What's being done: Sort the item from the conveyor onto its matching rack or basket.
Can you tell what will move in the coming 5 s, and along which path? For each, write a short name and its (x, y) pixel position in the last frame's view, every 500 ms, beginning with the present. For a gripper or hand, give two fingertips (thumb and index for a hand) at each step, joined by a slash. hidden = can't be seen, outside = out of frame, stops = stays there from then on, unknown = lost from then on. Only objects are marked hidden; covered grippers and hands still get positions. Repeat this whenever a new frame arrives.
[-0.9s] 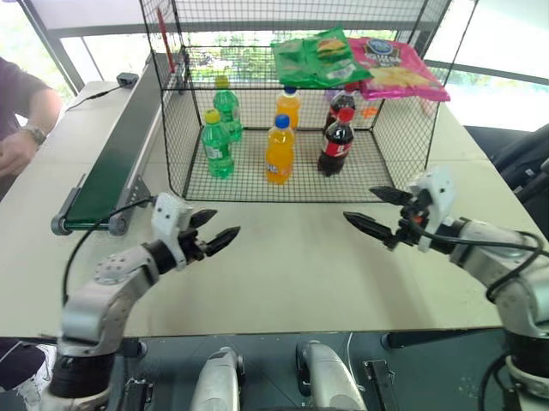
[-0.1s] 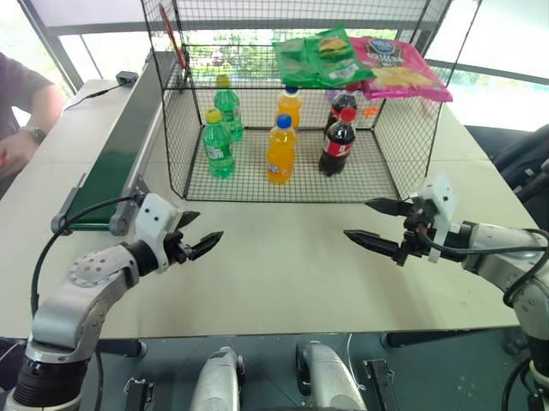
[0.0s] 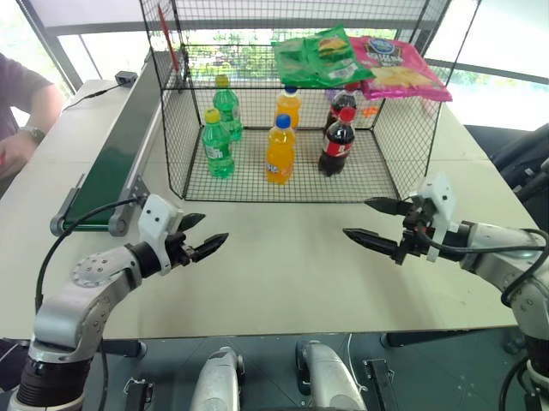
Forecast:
red chip bag: (1, 161) (3, 155) (67, 81) (140, 45) (153, 62) (143, 80) (128, 102) (118, 127) (110, 155) (106, 167) (66, 104)
left gripper: (206, 215)/(229, 234) (205, 215)/(228, 233) (206, 215)/(228, 233) (205, 216)/(228, 234) (176, 201)/(200, 219) (112, 183)/(141, 206) (74, 176)/(100, 207) (63, 173)/(87, 206) (76, 172)/(93, 202) (90, 183)/(96, 194) (57, 141)/(60, 148)
right gripper: (364, 201)/(342, 229) (361, 200)/(340, 228) (359, 198)/(338, 226) (359, 196)/(337, 224) (360, 196)/(339, 225) (351, 188)/(332, 222) (326, 194)/(308, 230) (316, 195)/(299, 233) (318, 194)/(301, 232) (321, 190)/(303, 228) (331, 179)/(311, 215)
human hand: (3, 152)/(1, 166) (5, 140)/(8, 150) (70, 62)/(79, 60) (143, 28)/(155, 19) (105, 67)/(115, 59) outside outside outside outside outside outside

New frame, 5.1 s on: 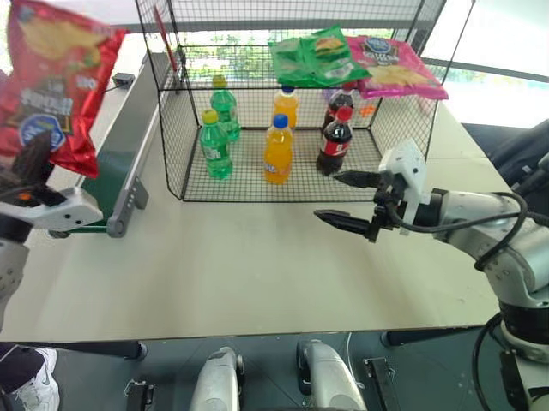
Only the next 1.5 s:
red chip bag: (56, 88) (196, 92) (243, 40) (232, 24)
left gripper: (48, 130)/(51, 137) (180, 126)/(183, 132) (222, 63)/(227, 68) (219, 45)/(224, 51)
right gripper: (333, 176)/(313, 212) (379, 146)/(355, 183) (395, 146)/(366, 181) (412, 133)/(379, 170)

